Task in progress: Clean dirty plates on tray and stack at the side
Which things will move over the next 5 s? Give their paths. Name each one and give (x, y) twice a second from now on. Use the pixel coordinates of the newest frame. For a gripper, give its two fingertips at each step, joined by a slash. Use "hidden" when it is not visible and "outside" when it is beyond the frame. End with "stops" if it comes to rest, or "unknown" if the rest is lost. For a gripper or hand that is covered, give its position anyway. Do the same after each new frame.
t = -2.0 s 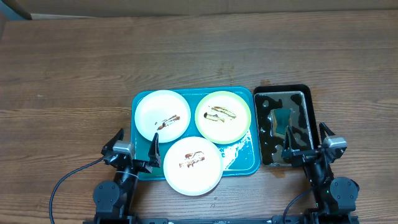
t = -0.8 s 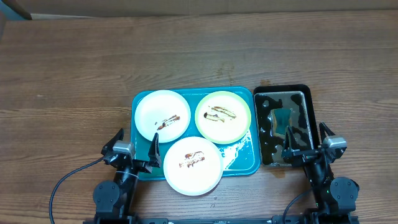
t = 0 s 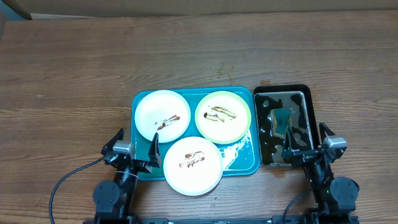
robot's left gripper: (124, 130)/(156, 134) (123, 132)/(154, 135) (114, 143)/(147, 141) (111, 137)/(146, 132) (127, 155)/(159, 147) (148, 178)/(178, 171) (159, 182)/(174, 178) (170, 181)/(170, 181) (169, 170)/(169, 170) (162, 169)/(164, 168) (159, 169)/(166, 167)
robot's right gripper: (286, 129)/(319, 124) (285, 129)/(317, 124) (285, 137)/(315, 137) (286, 130)/(316, 134) (283, 126)/(312, 130) (279, 128)/(308, 133) (279, 128)/(307, 134) (279, 128)/(307, 134) (279, 129)/(307, 134) (283, 119)/(309, 123) (277, 124)/(296, 125)

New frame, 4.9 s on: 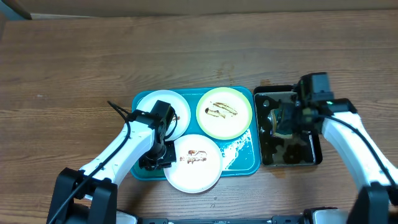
green and yellow sponge: (281, 122) (281, 122) (281, 122) (281, 122) (282, 124) (279, 124) (251, 121) (198, 139) (193, 147) (188, 155) (196, 157)
robot's left gripper: (159, 169)/(165, 167) (160, 166)/(168, 165) (163, 168)/(168, 167) (164, 168)/(166, 168) (165, 168)/(166, 167) (167, 167)/(167, 167) stops
robot's right gripper: (277, 121)/(297, 123) (277, 126)/(295, 128) (278, 126)/(295, 128) (278, 127)/(293, 129) (284, 130)/(285, 130) (284, 125)/(285, 125) (249, 128)/(250, 128) (198, 148)/(198, 148) (185, 157)/(185, 157) (186, 163)/(187, 163) (200, 163)/(201, 163)

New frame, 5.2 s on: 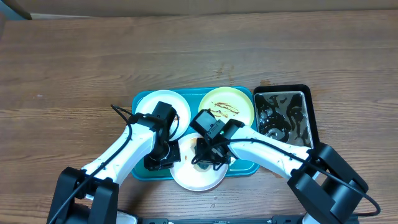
pale pink plate: (199, 162) (198, 161) (197, 161) (197, 162) (198, 162) (198, 162) (199, 162) (189, 151) (186, 141) (190, 135) (193, 128)
green and yellow sponge: (203, 156) (216, 147) (192, 151) (190, 157) (191, 159) (204, 157) (223, 152) (256, 129) (277, 119) (288, 120) (298, 121)
robot's left gripper: (169, 167)/(169, 167) (169, 167)/(169, 167) (168, 167)/(168, 167) (168, 168)/(168, 167) (168, 168)/(168, 168) (168, 168)/(169, 168) (172, 168)/(172, 168) (162, 160)/(162, 160) (148, 134)/(148, 134) (156, 125)/(157, 125) (171, 122)/(171, 122)
robot's right gripper: (208, 161)/(209, 161) (219, 151)/(220, 151) (189, 156)/(189, 156) (190, 160)/(190, 160) (189, 163)/(190, 164) (213, 157)/(214, 157) (230, 157)/(230, 157) (250, 133)/(251, 133) (302, 123)/(302, 123) stops

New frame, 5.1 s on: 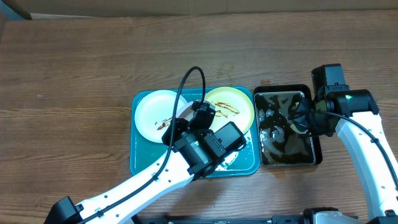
pale pink plate: (194, 126) (186, 124) (159, 123) (120, 122) (97, 123) stops
green and yellow sponge: (300, 121) (300, 121) (300, 121) (300, 122) (300, 123) (300, 119) (295, 110) (282, 127) (276, 134) stops
robot's left gripper: (172, 121)/(172, 121) (170, 120)/(171, 120) (133, 121)/(133, 121) (82, 127)/(82, 127) (72, 142)/(72, 142) (87, 122)/(98, 112) (126, 111)/(150, 107) (130, 109)/(154, 106) (130, 109)/(154, 106) (130, 98)/(152, 99) (137, 95)/(154, 98)
robot's right gripper: (304, 124)/(305, 124) (304, 124)/(305, 125) (304, 124)/(305, 125) (304, 125)/(305, 126) (304, 126)/(305, 126) (304, 123)/(304, 124) (295, 114)/(298, 114) (279, 132)/(281, 132) (275, 136)/(276, 136) (276, 139)/(276, 139) (276, 139)/(277, 139)

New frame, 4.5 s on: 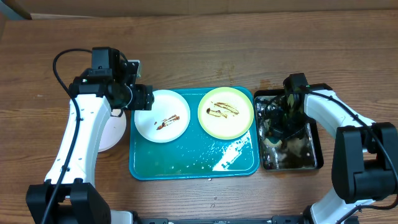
white plate: (162, 116) (164, 118) (166, 119) (170, 125) (173, 132) (175, 133) (178, 132) (180, 132) stops
light green plate: (226, 113) (226, 113) (226, 113) (226, 113) (226, 113) (228, 112) (230, 110) (233, 108) stops
green and yellow sponge: (274, 133) (274, 134) (274, 134) (275, 135) (277, 138) (260, 129) (226, 119) (183, 133) (180, 136) (180, 138) (189, 136)
black water tray: (288, 129) (288, 130) (289, 130) (289, 130) (292, 134) (294, 136) stops
robot's left gripper: (130, 98)/(152, 99) (137, 95)/(154, 98) (141, 105)/(155, 108) (144, 120)/(151, 121) (147, 127)/(147, 127) (147, 134)/(147, 134) (151, 133)/(151, 133) (153, 134)/(153, 134) stops
robot's right gripper: (276, 139)/(276, 139) (276, 139)/(277, 139) (277, 139)/(277, 139) (277, 139)/(277, 139) (277, 140)/(278, 140) (281, 126)/(281, 126) (219, 123)/(220, 123) (186, 137)/(186, 137) (181, 143)/(181, 143) (185, 144)/(185, 144) (194, 144)/(195, 144)

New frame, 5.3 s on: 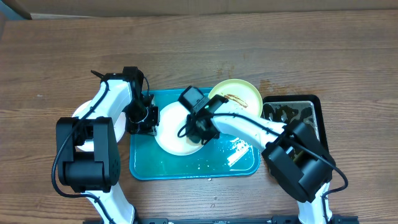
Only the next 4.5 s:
white plate: (183, 128) (180, 126) (178, 130) (170, 127) (159, 127) (160, 132) stops
green and yellow sponge: (198, 131) (195, 126) (209, 124) (251, 111) (272, 114) (231, 116) (202, 125) (210, 131) (212, 133) (215, 135)
robot's left gripper: (154, 134)/(154, 134) (152, 134)/(153, 134) (151, 136)/(151, 135) (141, 124)/(141, 124) (134, 129)/(134, 129) (133, 132)/(139, 131) (134, 129)/(146, 127) (131, 125)/(148, 123) (131, 129)/(147, 128) (132, 129)/(146, 128)
robot's right gripper: (201, 134)/(201, 134) (200, 132)/(200, 132) (208, 125)/(209, 125) (262, 111)/(263, 111) (275, 117)/(275, 117) (230, 121)/(230, 121) (205, 131)/(206, 131) (215, 136)/(215, 136) (218, 139)/(218, 139) (220, 140)/(220, 140)

